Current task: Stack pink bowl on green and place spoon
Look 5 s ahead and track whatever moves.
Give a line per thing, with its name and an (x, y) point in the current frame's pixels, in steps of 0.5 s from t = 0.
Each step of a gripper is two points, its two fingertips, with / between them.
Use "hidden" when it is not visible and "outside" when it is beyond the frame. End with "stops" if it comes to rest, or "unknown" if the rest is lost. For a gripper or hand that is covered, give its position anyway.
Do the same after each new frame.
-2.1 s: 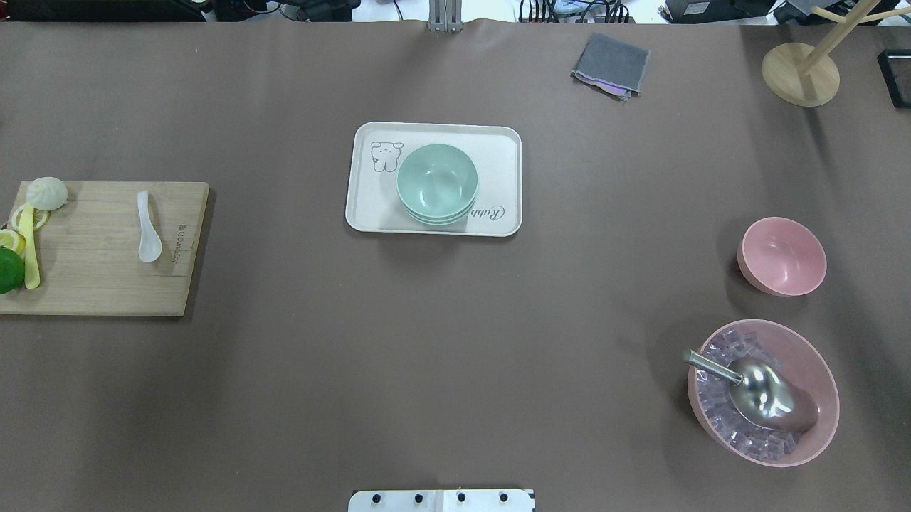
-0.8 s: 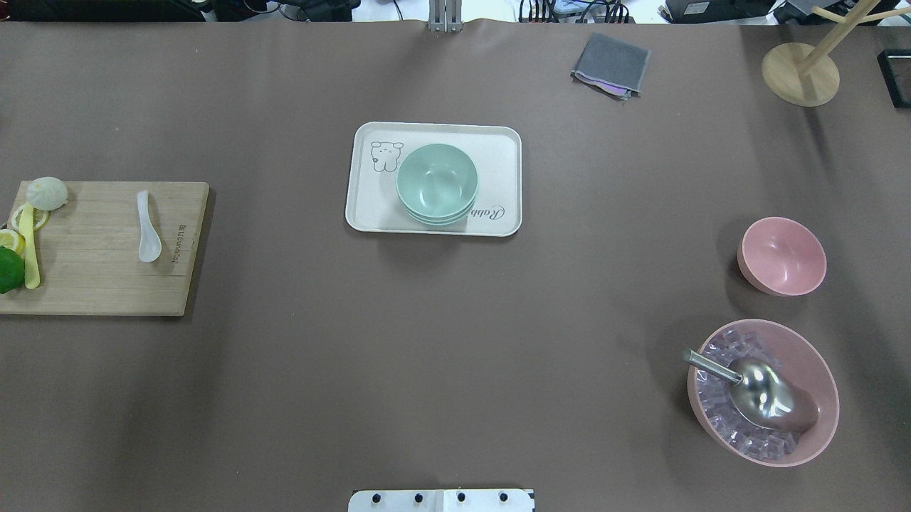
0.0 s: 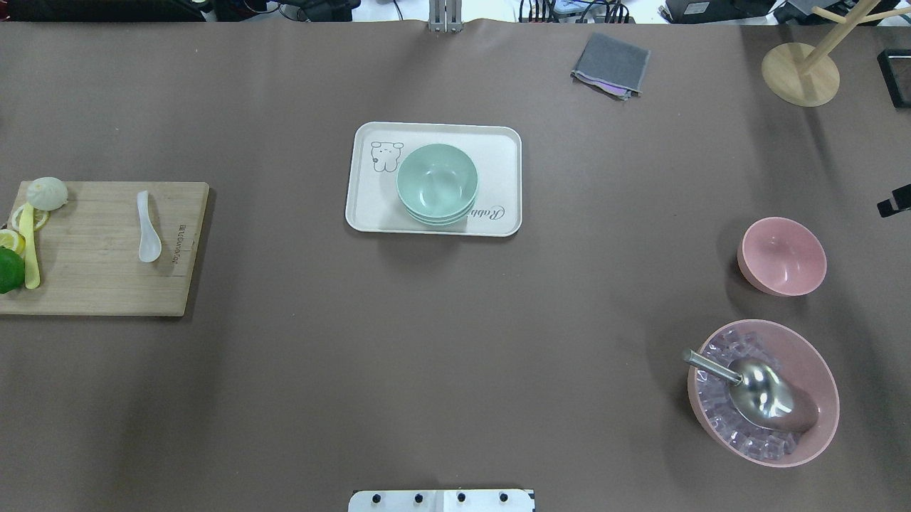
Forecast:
small pink bowl: (781, 257) (781, 257) (781, 257) (780, 256) (729, 220) (609, 169) (483, 149) (428, 156) (415, 163) (432, 175) (433, 175)
robot's left gripper: outside outside outside outside outside outside/(3, 211) (50, 214)/(107, 207) (68, 209)/(125, 201) (97, 220)/(151, 210) (123, 225)/(169, 216) (147, 222)/(158, 220)
robot's right gripper: (880, 212)/outside (816, 246)/(869, 239) (801, 260)/(846, 253) (804, 257)/(822, 256) (775, 231)/(778, 231) (648, 176)/(651, 177) (518, 160)/(521, 161) (462, 172)/(465, 173) (456, 178)/(459, 179) (449, 166)/(475, 177) (510, 135)/(563, 159)

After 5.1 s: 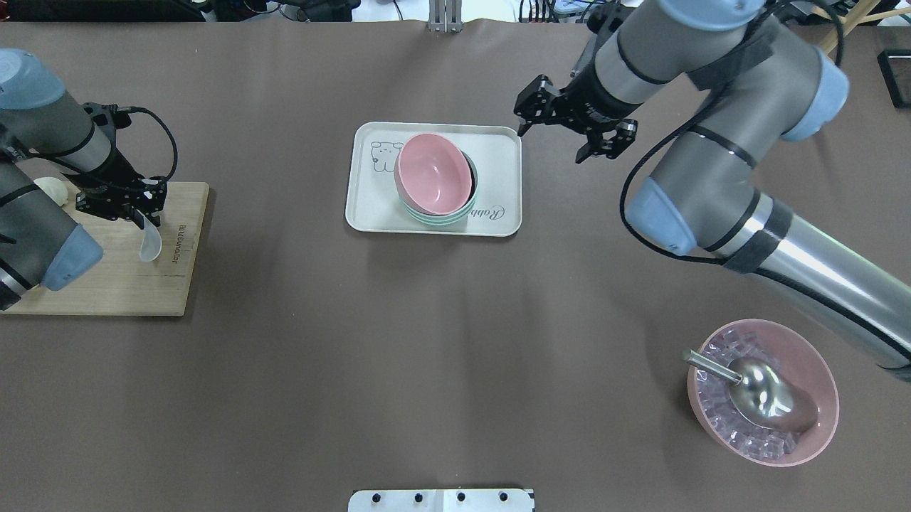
white ceramic spoon: (149, 232) (190, 205) (227, 181) (312, 150) (413, 132) (432, 156) (445, 184) (447, 193) stops
robot's left gripper: (149, 221)/(160, 219) (189, 190)/(200, 188) (223, 167)/(234, 164) (307, 128)/(318, 124) (408, 110)/(420, 108) (417, 120)/(428, 118) (409, 124)/(432, 121) (385, 117)/(439, 108) (196, 134)/(252, 138) outside/(7, 169) outside
robot's right gripper: (528, 130)/(581, 154) (674, 118)/(727, 135) (729, 135)/(783, 146) (764, 149)/(818, 155) (784, 157)/(839, 161) (786, 158)/(840, 162) (785, 158)/(839, 162) (783, 156)/(838, 160) (807, 155)/(863, 155) (896, 161)/outside outside

